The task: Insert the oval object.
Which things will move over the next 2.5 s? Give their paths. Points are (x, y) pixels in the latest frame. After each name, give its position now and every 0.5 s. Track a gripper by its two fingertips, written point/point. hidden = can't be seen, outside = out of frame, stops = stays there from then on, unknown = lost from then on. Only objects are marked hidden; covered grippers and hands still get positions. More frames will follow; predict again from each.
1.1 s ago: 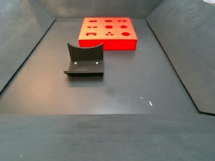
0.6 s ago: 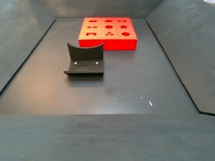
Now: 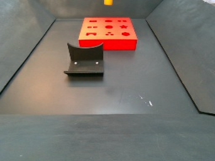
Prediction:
yellow oval peg: (108, 2) (106, 6) (106, 8) (108, 9) (110, 12) (111, 15)
robot gripper: outside outside outside (104, 4)/(114, 4) (106, 7)/(116, 7) (106, 10)/(116, 10)

